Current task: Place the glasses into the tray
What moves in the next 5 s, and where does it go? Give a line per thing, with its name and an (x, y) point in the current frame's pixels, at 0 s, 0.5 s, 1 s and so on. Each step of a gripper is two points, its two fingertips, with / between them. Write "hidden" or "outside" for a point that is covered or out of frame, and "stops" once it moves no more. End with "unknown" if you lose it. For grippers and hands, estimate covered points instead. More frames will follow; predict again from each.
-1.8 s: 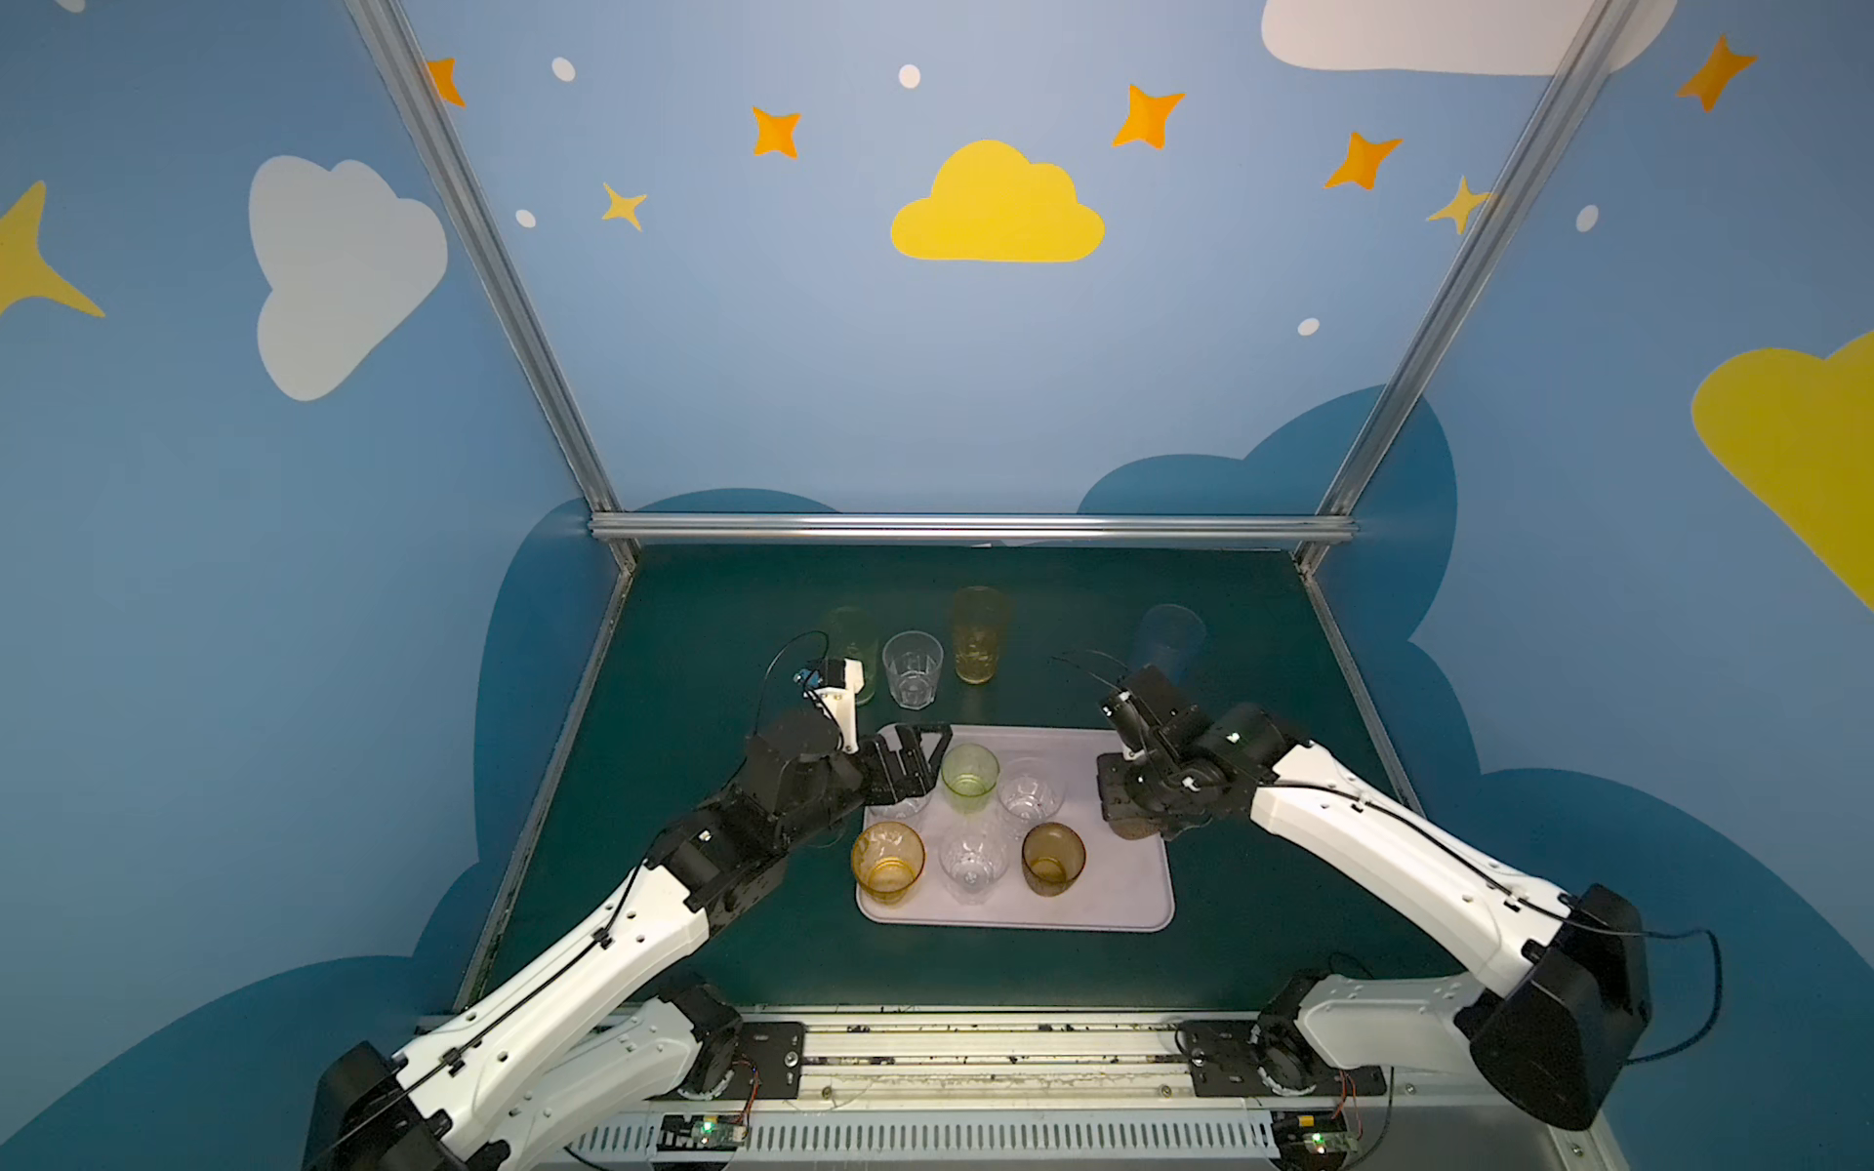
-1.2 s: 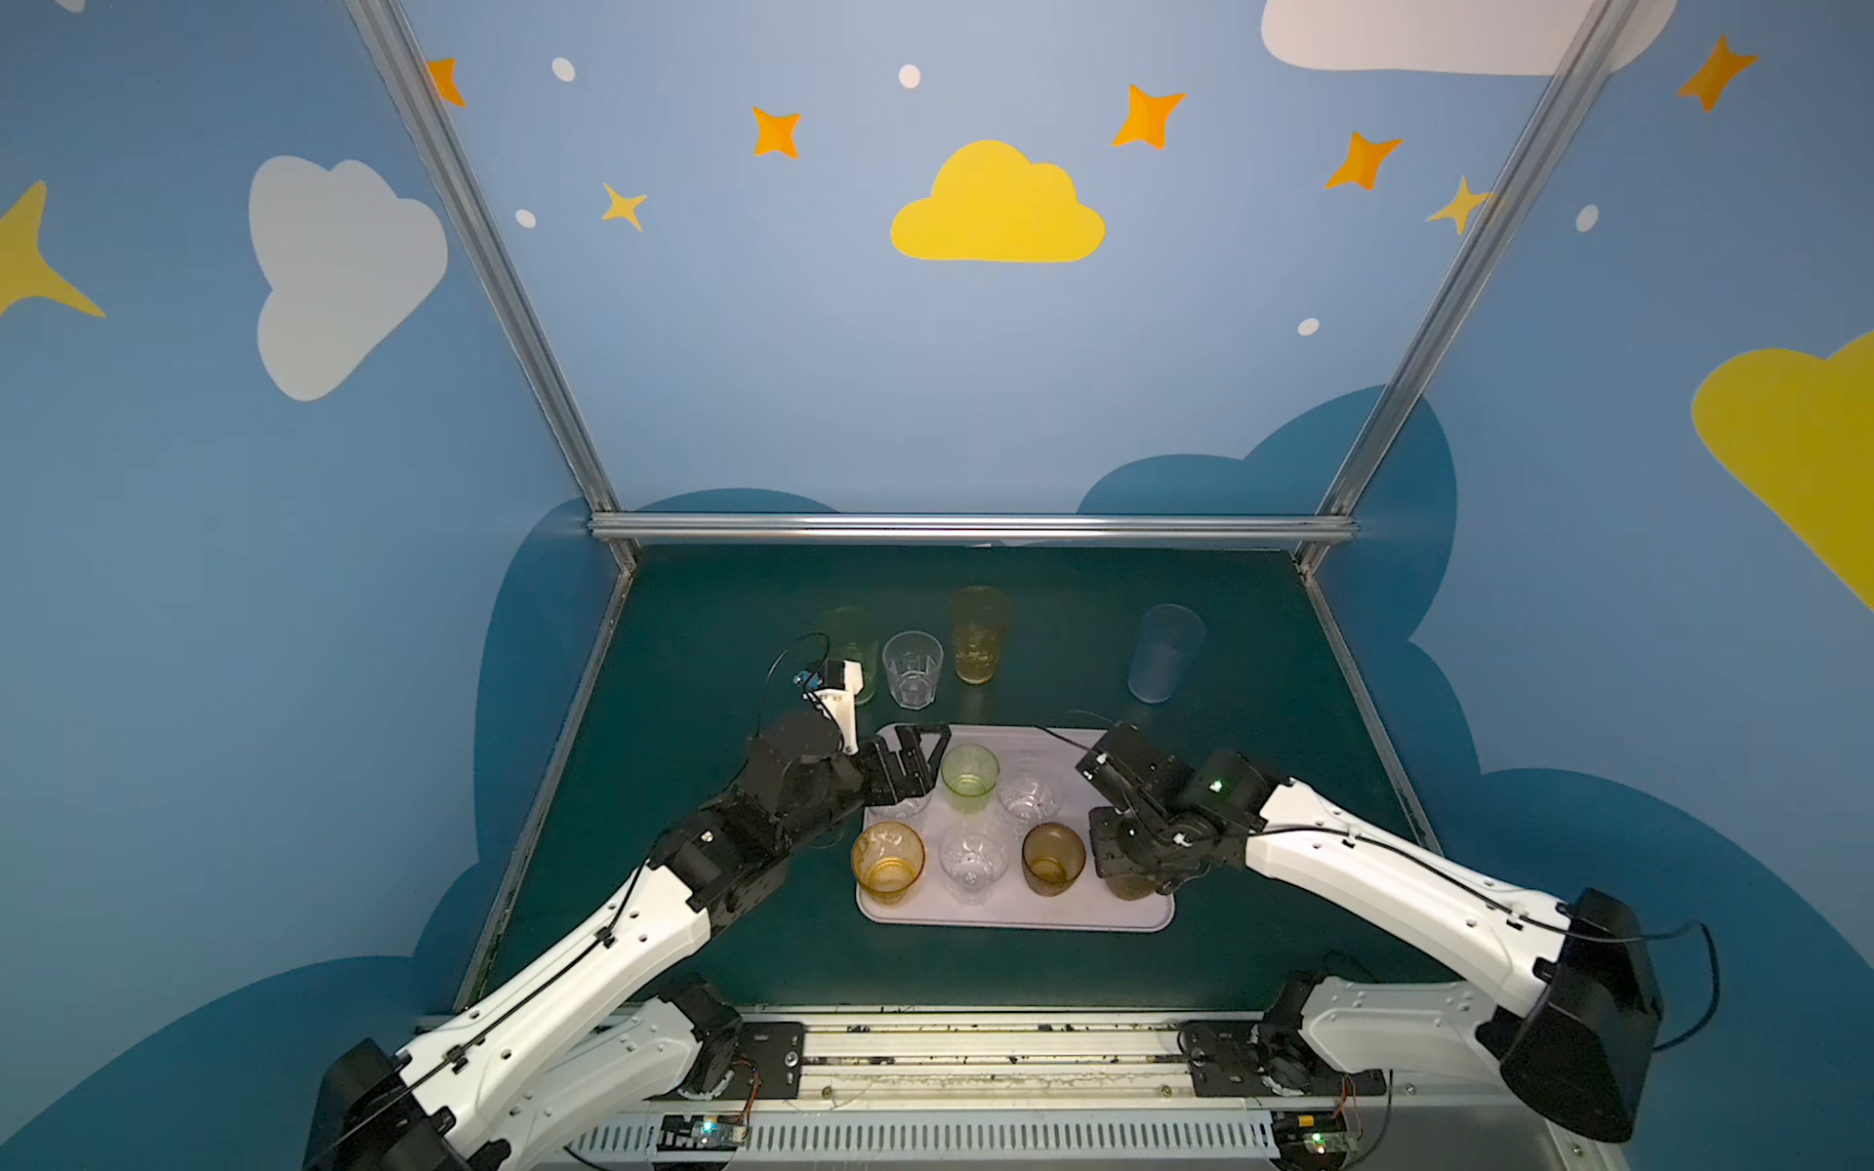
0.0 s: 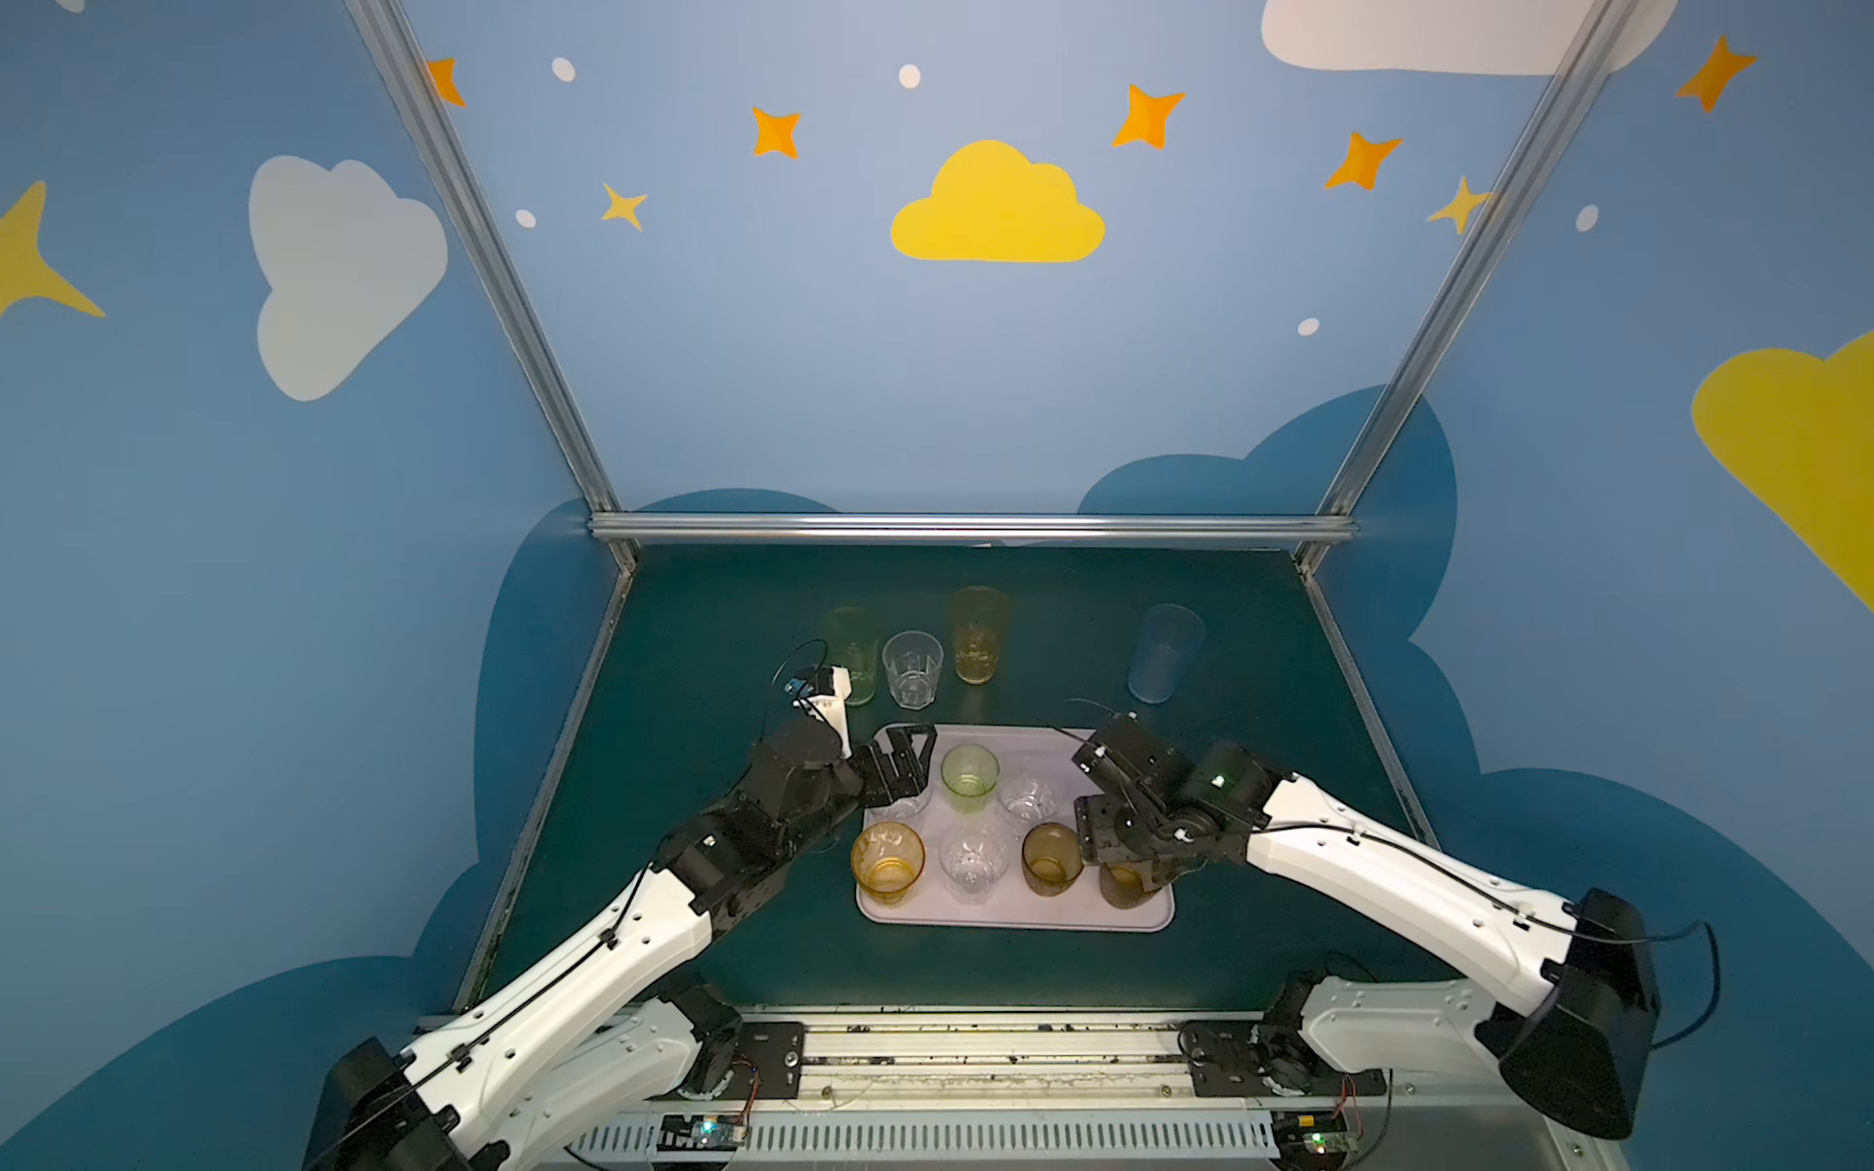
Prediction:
robot's left gripper: (868, 737)/(934, 733) (860, 739)/(927, 733) (840, 732)/(908, 724) (820, 742)/(891, 734) stops
robot's right gripper: (1081, 837)/(1139, 833) (1072, 808)/(1136, 806) (989, 717)/(1046, 716) (940, 673)/(989, 677) (945, 665)/(974, 670) (938, 654)/(965, 659) stops

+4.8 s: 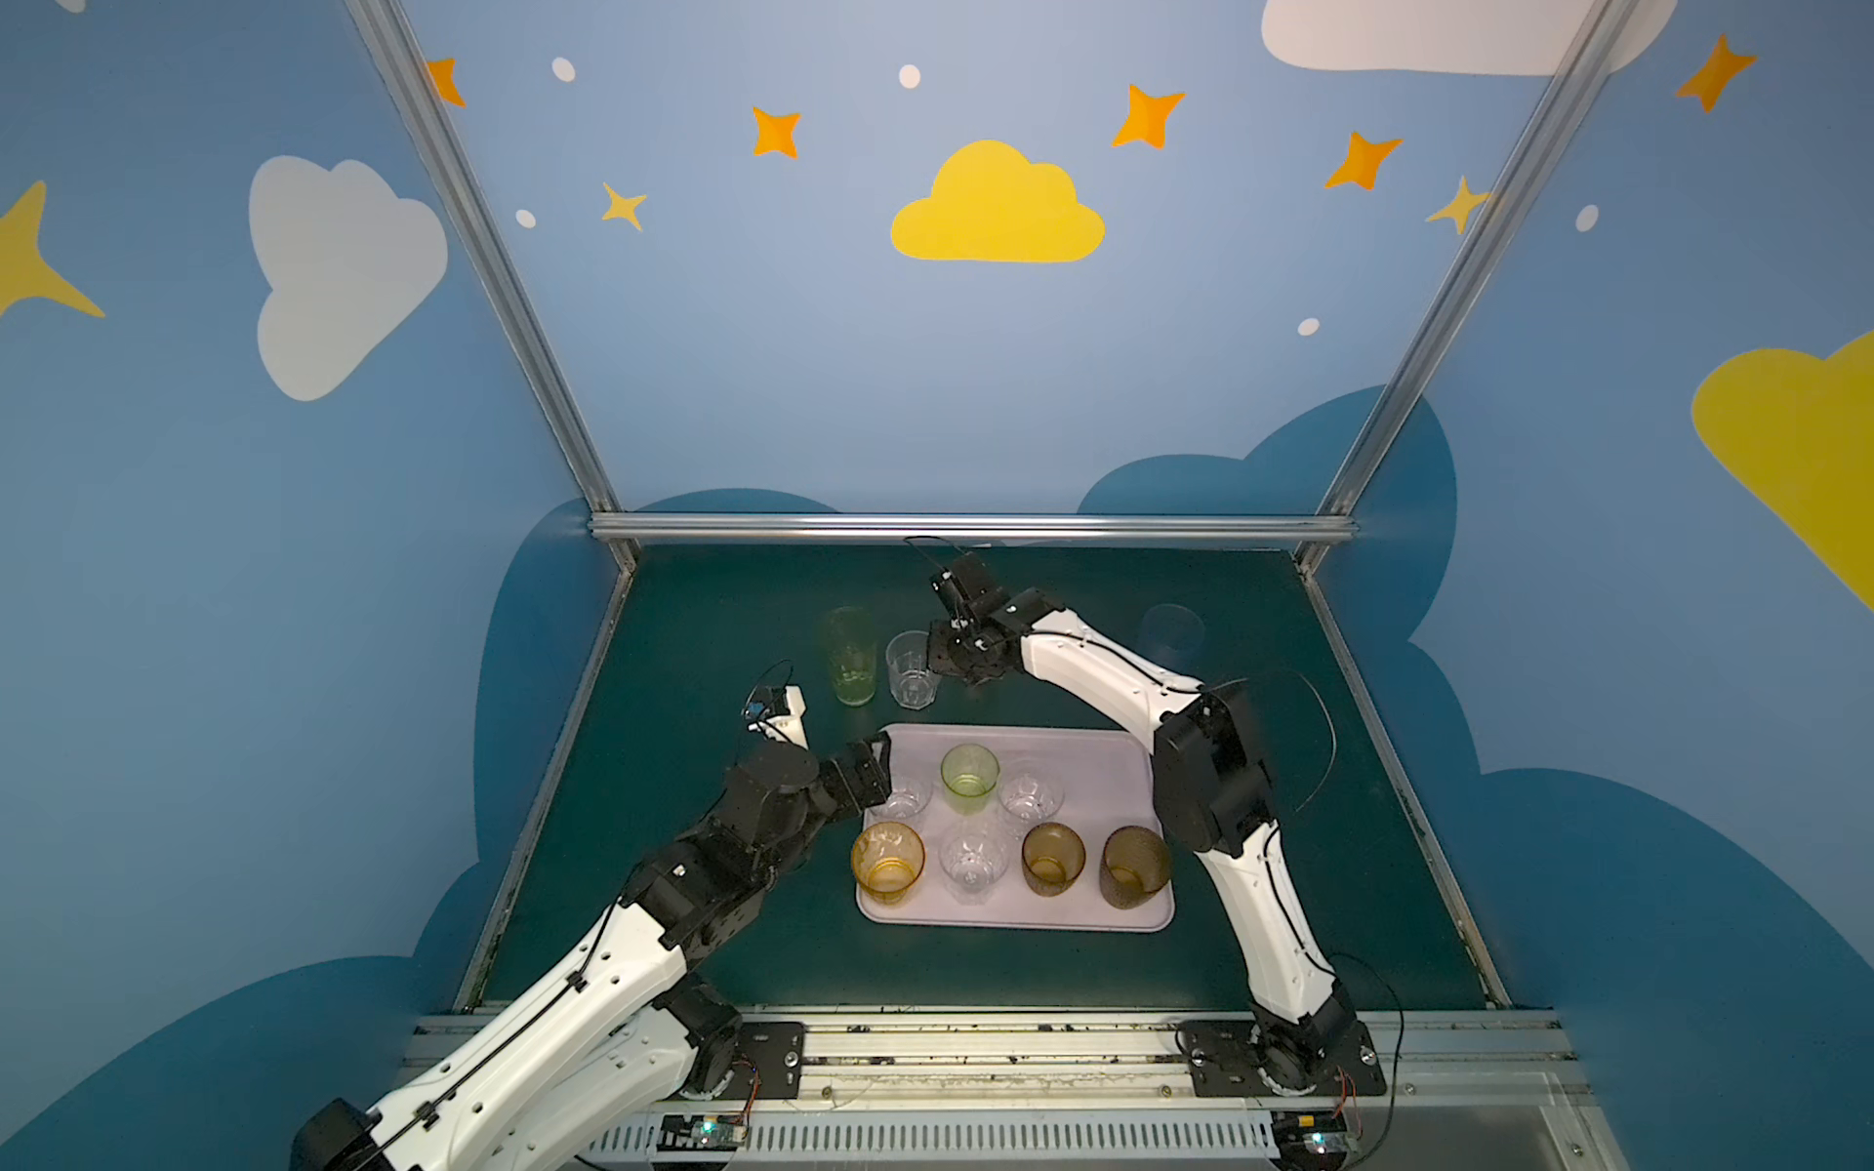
clear faceted glass: (914, 670) (915, 672) (918, 674) (922, 680) (923, 684) (939, 691) (982, 695) (1052, 696) (1099, 734) (1102, 758) (1098, 773)
robot's left gripper: (819, 752)/(888, 740) (817, 756)/(886, 743) (811, 757)/(881, 744) (811, 759)/(880, 745) (811, 759)/(878, 744) (814, 761)/(882, 746) (829, 762)/(895, 747) (864, 747)/(930, 736) (891, 743)/(959, 737) stops
robot's right gripper: (939, 657)/(952, 659) (943, 658)/(950, 659) (946, 659)/(949, 660) (955, 670)/(956, 670) (955, 670)/(956, 670) (970, 678)/(971, 678) (1014, 693)/(1016, 693) (1084, 684)/(1086, 684) (1140, 736)/(1141, 736) (1134, 752)/(1136, 752) (1125, 763)/(1126, 763)

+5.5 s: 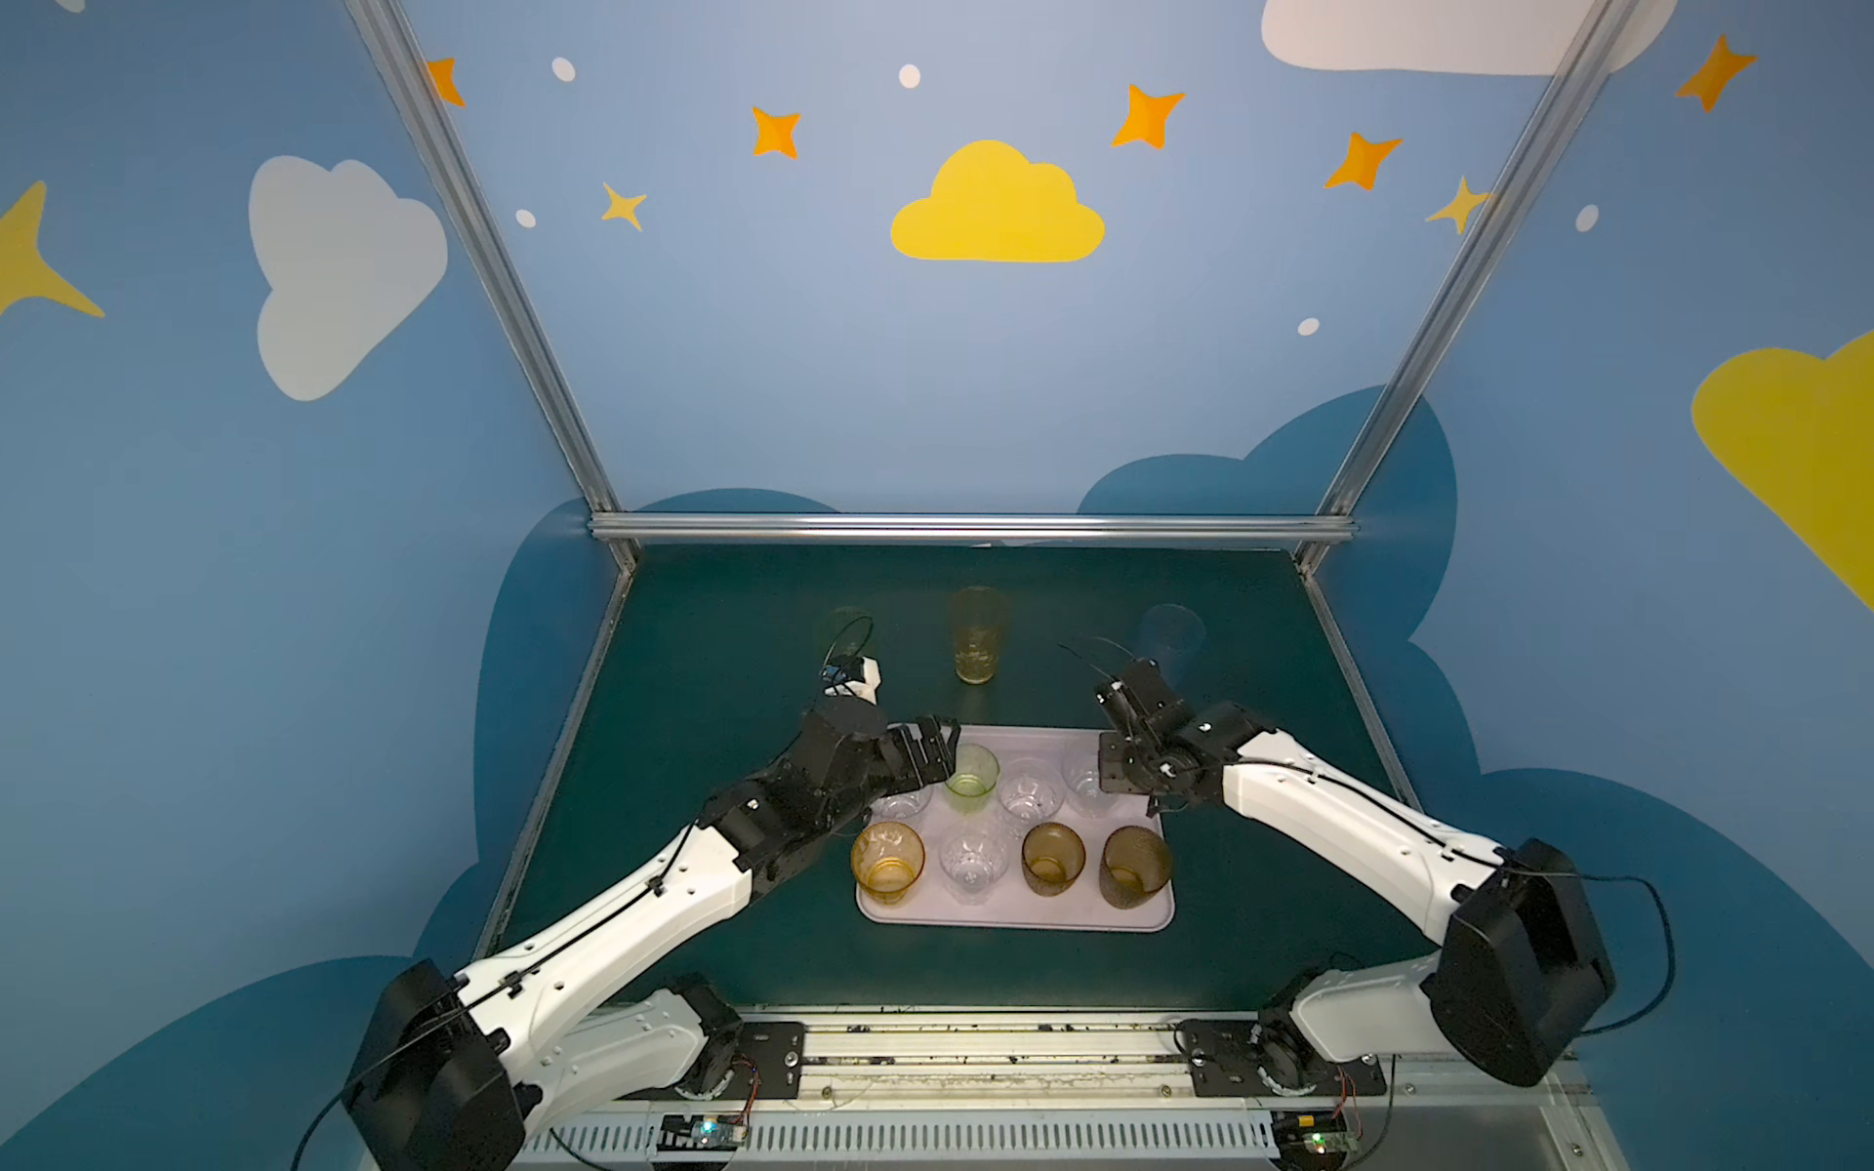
robot's left gripper: (891, 736)/(958, 727) (889, 736)/(955, 725) (861, 727)/(928, 712) (792, 681)/(859, 653) (721, 662)/(782, 621) (742, 676)/(800, 637) (770, 670)/(821, 638) (783, 676)/(819, 653) (795, 669)/(829, 649) (796, 660)/(825, 643) (801, 655)/(823, 642)
robot's right gripper: (1124, 765)/(1128, 765) (1106, 763)/(1145, 766) (1097, 752)/(1162, 757) (1123, 741)/(1191, 745) (1114, 750)/(1177, 753) (1098, 748)/(1158, 749) (1092, 751)/(1151, 751) (1096, 749)/(1155, 751) stops

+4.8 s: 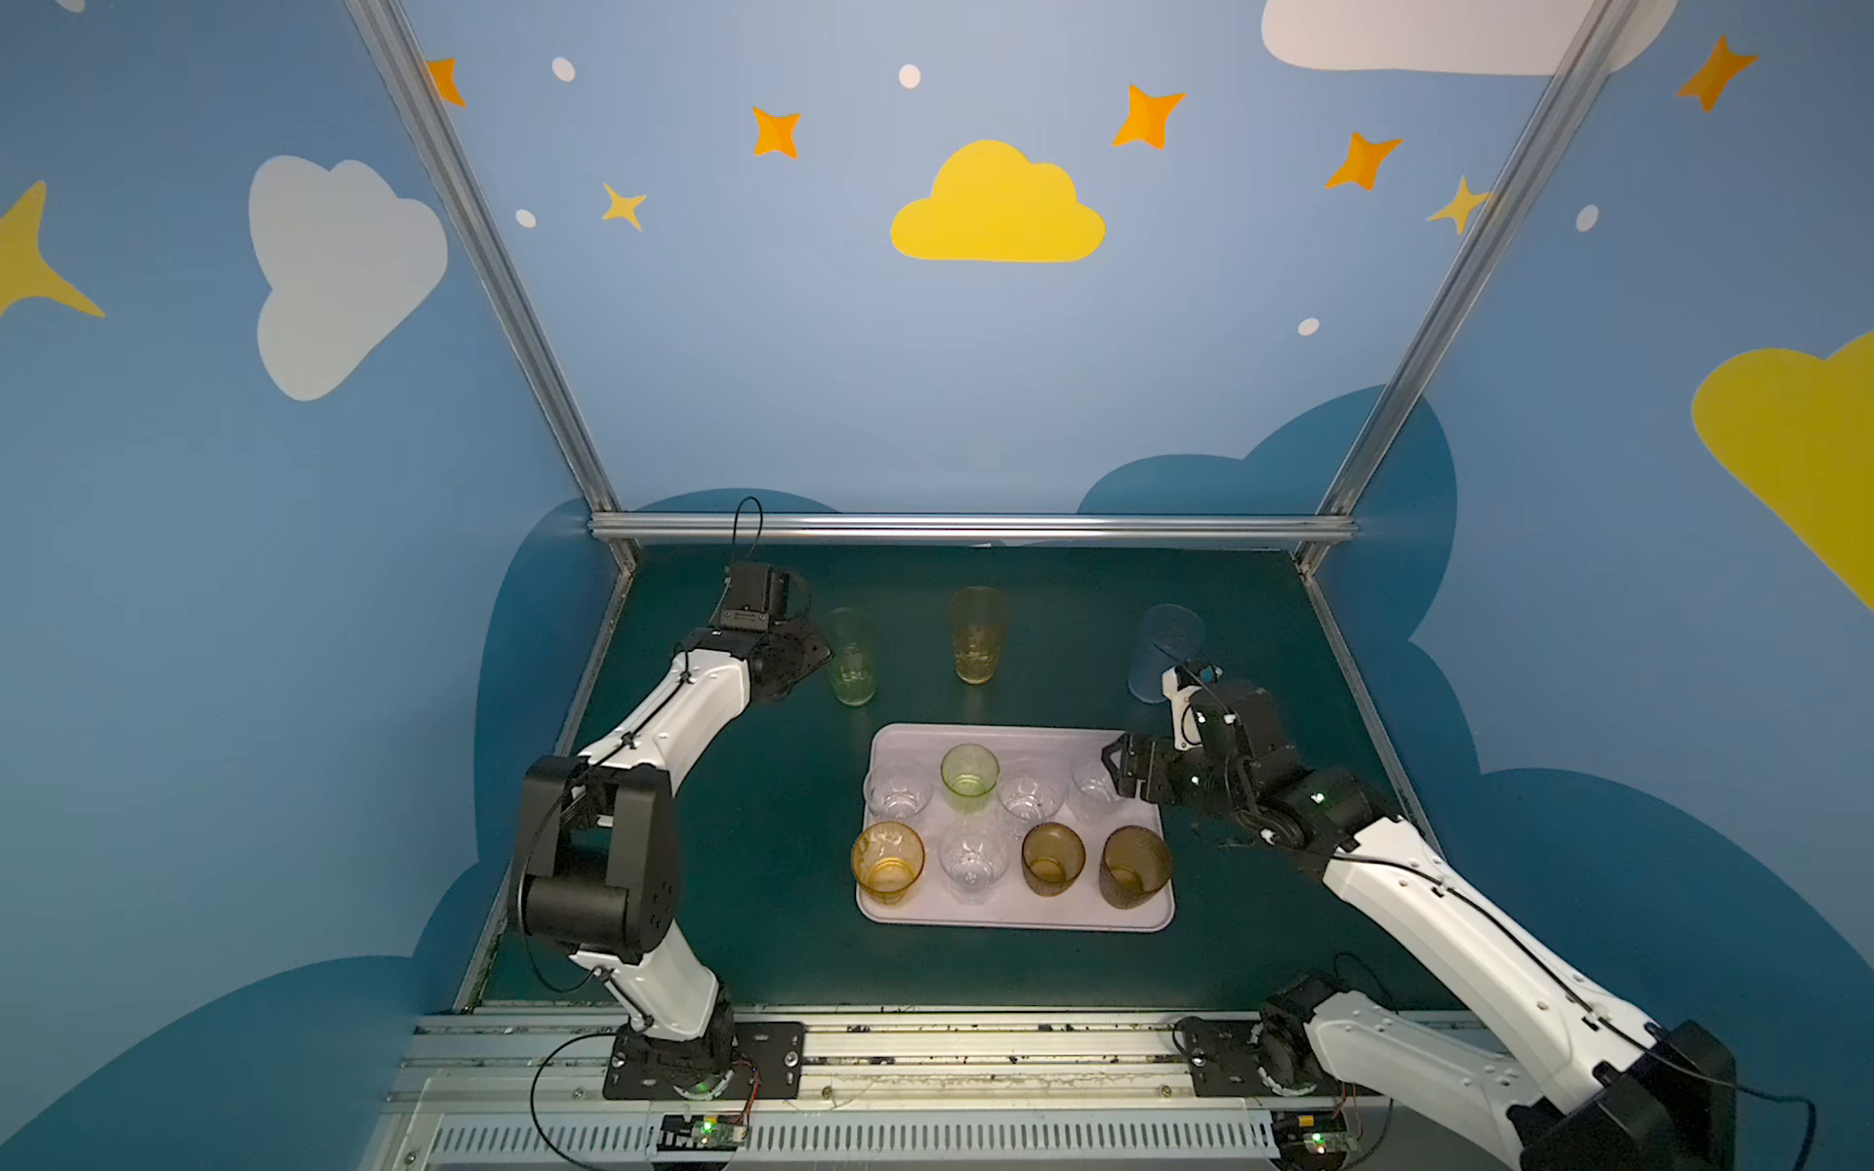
tall green glass: (846, 656) (843, 662) (859, 658) (878, 658) (905, 665) (919, 697) (911, 719) stops
robot's left gripper: (796, 658)/(825, 641) (810, 655)/(819, 651) (815, 658)/(816, 657) (836, 663)/(839, 662) (867, 663)/(868, 662) (882, 695)/(884, 695) (879, 714)/(880, 714) (877, 716)/(886, 716) (847, 696)/(900, 697) (796, 693)/(873, 686) (810, 701)/(882, 686)
robot's right gripper: (1106, 752)/(1165, 757) (1109, 749)/(1167, 754) (1096, 746)/(1151, 752) (1084, 732)/(1137, 737) (1078, 726)/(1129, 730) (1084, 728)/(1135, 732) (1084, 734)/(1134, 741) (1087, 738)/(1138, 746) (1093, 746)/(1144, 756) (1099, 698)/(1152, 709) (1068, 627)/(1119, 643)

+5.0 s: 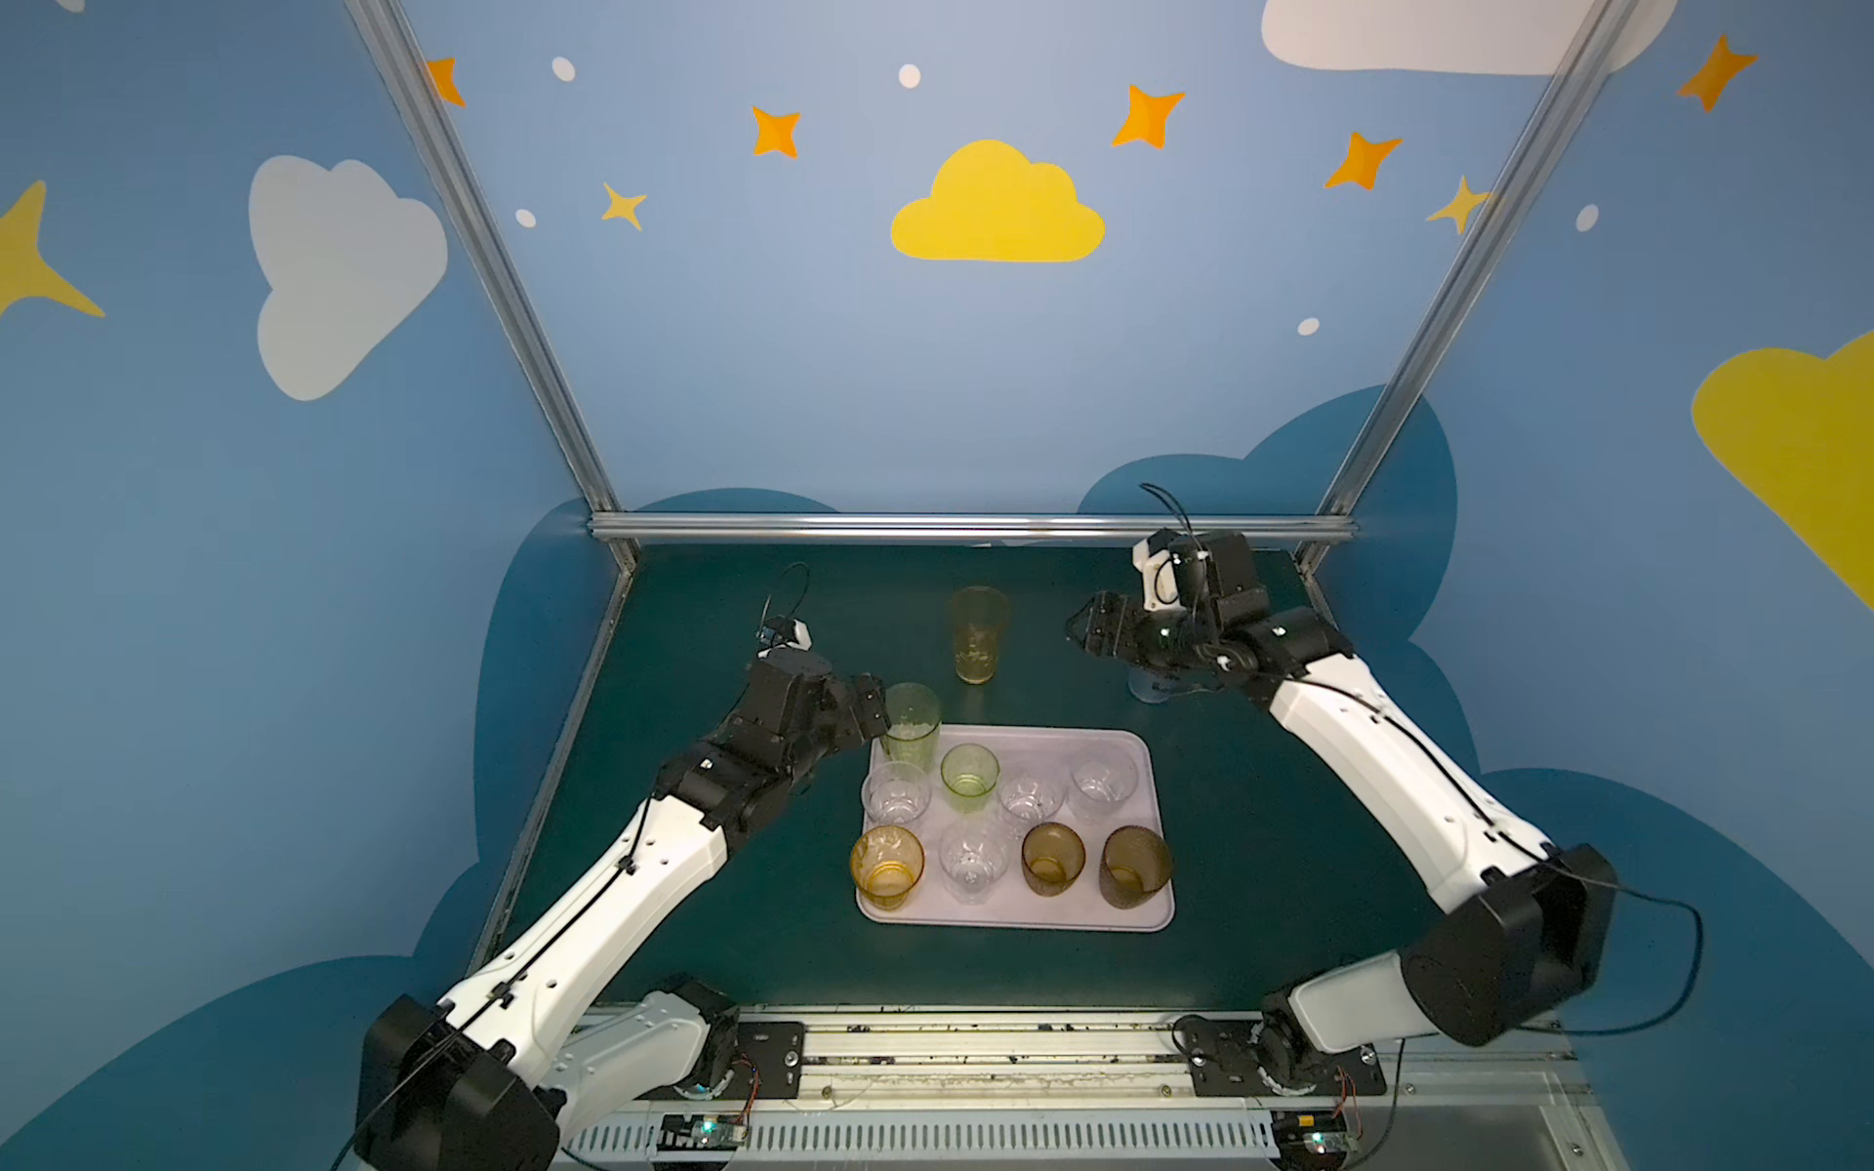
tall amber glass: (978, 635) (978, 635) (978, 635) (978, 635) (977, 636) (977, 642) (985, 646) (1003, 682) (1010, 707) (1013, 723) (1013, 723)
robot's left gripper: (810, 701)/(882, 686) (794, 720)/(864, 702) (808, 715)/(876, 703) (806, 714)/(875, 703) (803, 716)/(872, 704) (797, 721)/(866, 708) (796, 723)/(865, 708) stops
robot's right gripper: (1068, 627)/(1119, 643) (1028, 608)/(1065, 620) (1009, 603)/(1026, 607) (1004, 609)/(1017, 611) (1003, 612)/(1007, 612) (1012, 620)/(1013, 620) (1020, 612)/(1021, 612) (1030, 662)/(1031, 661) (1042, 685)/(1043, 685) (1020, 697)/(1057, 693) (1026, 670)/(1090, 663)

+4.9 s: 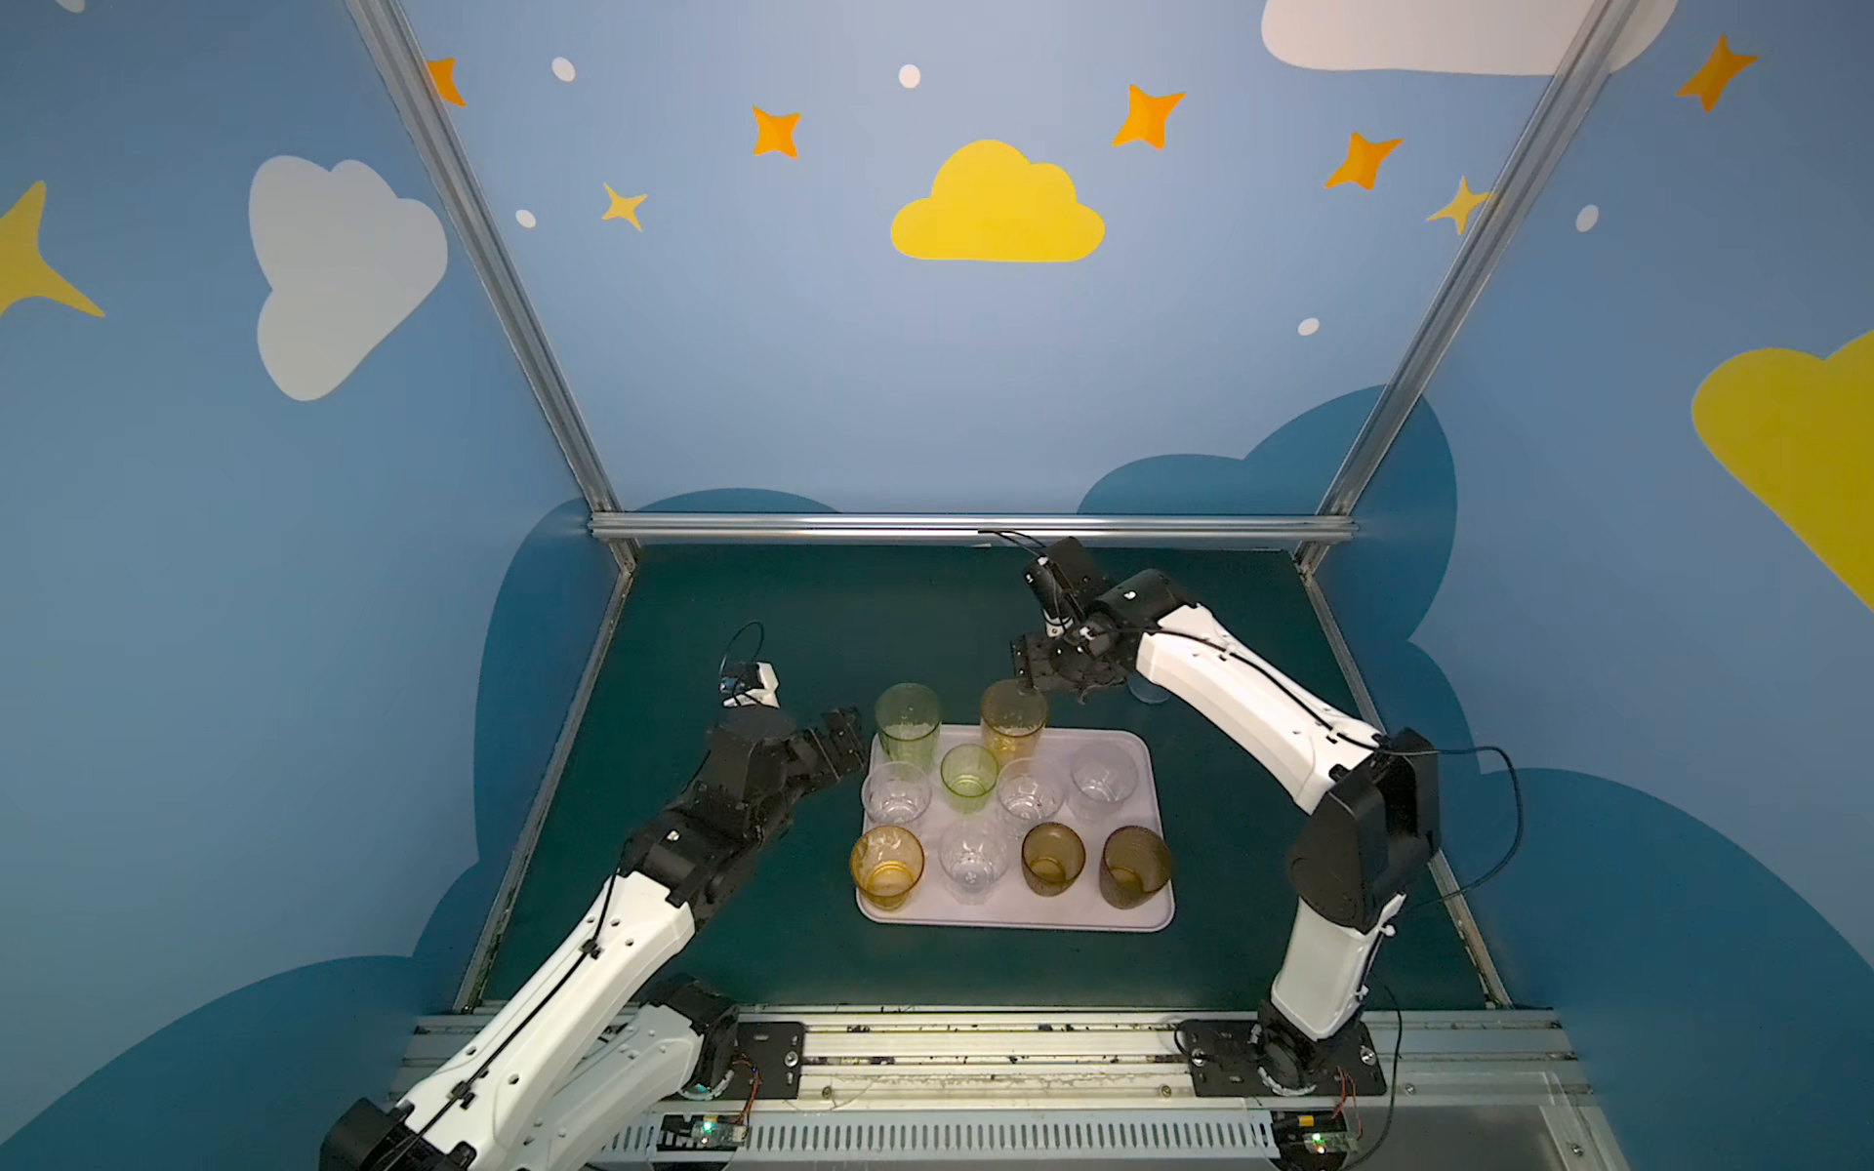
robot's left gripper: (790, 734)/(858, 715) (790, 714)/(856, 687) (849, 679)/(910, 660) (921, 683)/(980, 679) (929, 692)/(988, 687) (920, 690)/(981, 687) (914, 691)/(976, 687) (911, 694)/(973, 690) stops
robot's right gripper: (1022, 676)/(1081, 670) (1075, 641)/(1142, 641) (1176, 640)/(1236, 662) (1191, 638)/(1227, 662) (1208, 629)/(1226, 640) (1205, 632)/(1214, 638) (1198, 633)/(1209, 640) (1192, 636)/(1200, 641) (1193, 637)/(1196, 639) stops

